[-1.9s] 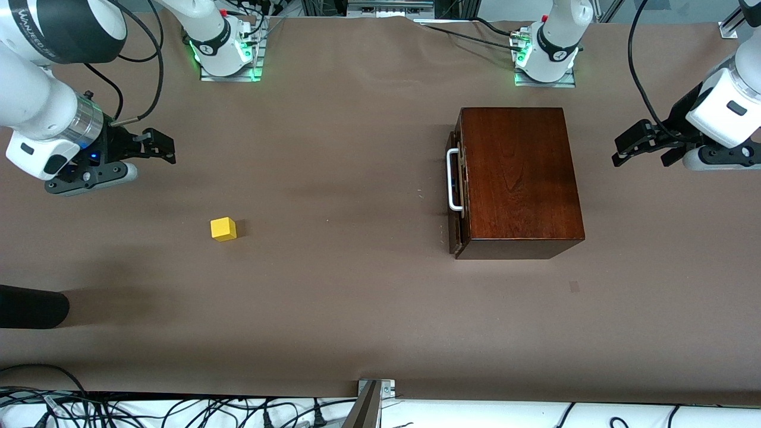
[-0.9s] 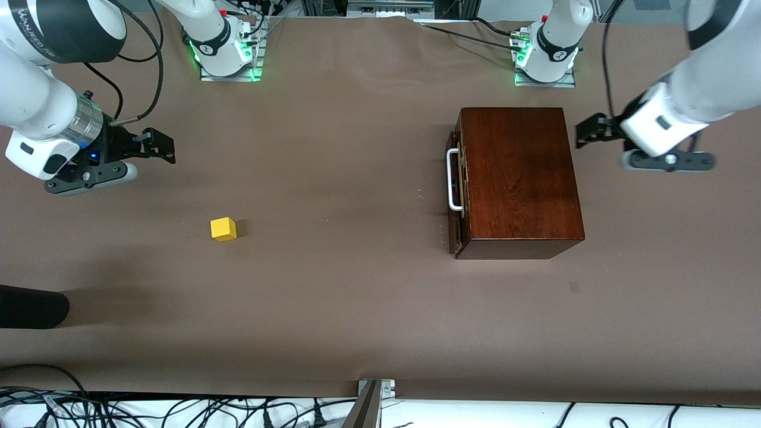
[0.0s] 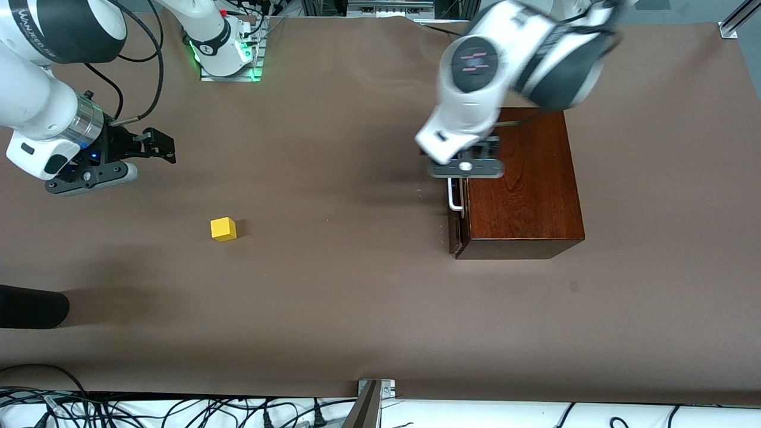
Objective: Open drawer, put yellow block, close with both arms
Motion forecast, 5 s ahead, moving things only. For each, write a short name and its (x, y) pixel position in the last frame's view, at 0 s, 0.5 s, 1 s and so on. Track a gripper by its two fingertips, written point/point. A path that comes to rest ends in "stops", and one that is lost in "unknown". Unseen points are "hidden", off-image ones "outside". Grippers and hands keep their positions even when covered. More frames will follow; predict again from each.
yellow block: (224, 228) (224, 228) (224, 228) (224, 228) (224, 228) (224, 228) (224, 228) (224, 228) (225, 230) (224, 238) (243, 237)
wooden drawer with white handle: (508, 181) (508, 181) (508, 181) (508, 181) (501, 181) (481, 181) (466, 181) stops
robot's left gripper: (441, 154)/(482, 154) (415, 171)/(450, 166) (421, 179)/(454, 175) (417, 184)/(449, 180) (409, 189)/(441, 186) (386, 187)/(418, 184) (369, 190)/(402, 187) (365, 187)/(399, 185) (411, 172)/(452, 172) (524, 173)/(572, 180) (595, 164)/(643, 168)
robot's right gripper: (129, 170)/(172, 160) (129, 170)/(172, 160) (129, 170)/(172, 160) (129, 170)/(172, 160) (126, 174)/(169, 164) (146, 196)/(184, 187) (174, 212)/(208, 204) (195, 226)/(226, 218) (203, 230)/(233, 222) (212, 238)/(230, 233) (228, 244)/(246, 234)

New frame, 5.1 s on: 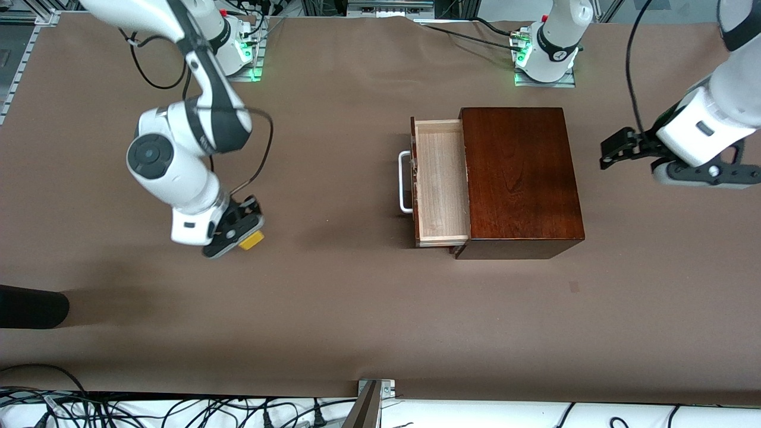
yellow block: (250, 237) (335, 191) (418, 145) (440, 152) (435, 159) stops
robot's left gripper: (607, 162)/(655, 165) (619, 159)/(667, 161) (619, 160)/(666, 162) (619, 160)/(666, 162) (619, 160)/(666, 162) (618, 160)/(665, 162) (614, 159)/(661, 162) (613, 159)/(661, 162) (596, 150)/(640, 157) (528, 128)/(563, 155) (447, 118)/(467, 153)
robot's right gripper: (236, 240)/(254, 228) (337, 190)/(348, 171) (414, 155)/(418, 136) (441, 159)/(439, 142) (436, 166)/(434, 150) (432, 171)/(431, 154) (429, 178)/(428, 151) (406, 179)/(412, 146) (287, 225)/(317, 188) (161, 199)/(205, 164) (114, 145)/(161, 121)

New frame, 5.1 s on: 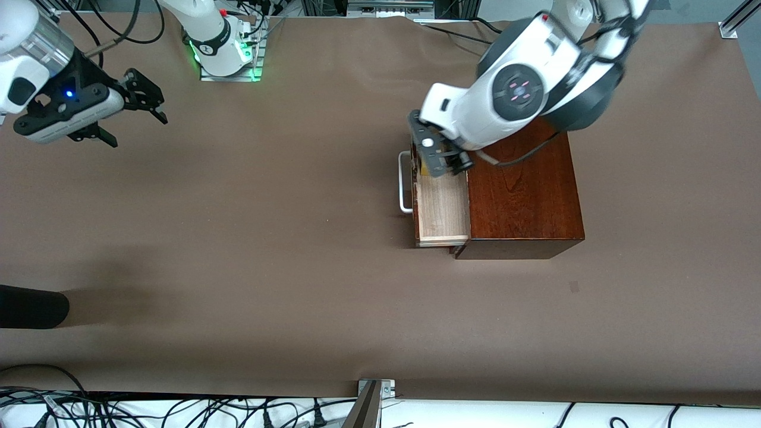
wooden drawer with white handle: (461, 181) (461, 181) (461, 181) (476, 181) (497, 181) (503, 181) stops
robot's left gripper: (434, 127)/(449, 164) (396, 152)/(394, 186) (398, 161)/(391, 193) (411, 161)/(406, 193) (435, 163)/(433, 196) (444, 165)/(442, 198) (448, 163)/(446, 197) (475, 155)/(479, 193) (583, 165)/(603, 208) (631, 154)/(674, 188) (631, 150)/(681, 158)
robot's right gripper: (117, 143)/(163, 122) (124, 155)/(169, 139) (118, 165)/(164, 150) (123, 172)/(168, 158) (117, 170)/(162, 157) (118, 169)/(164, 154) stops

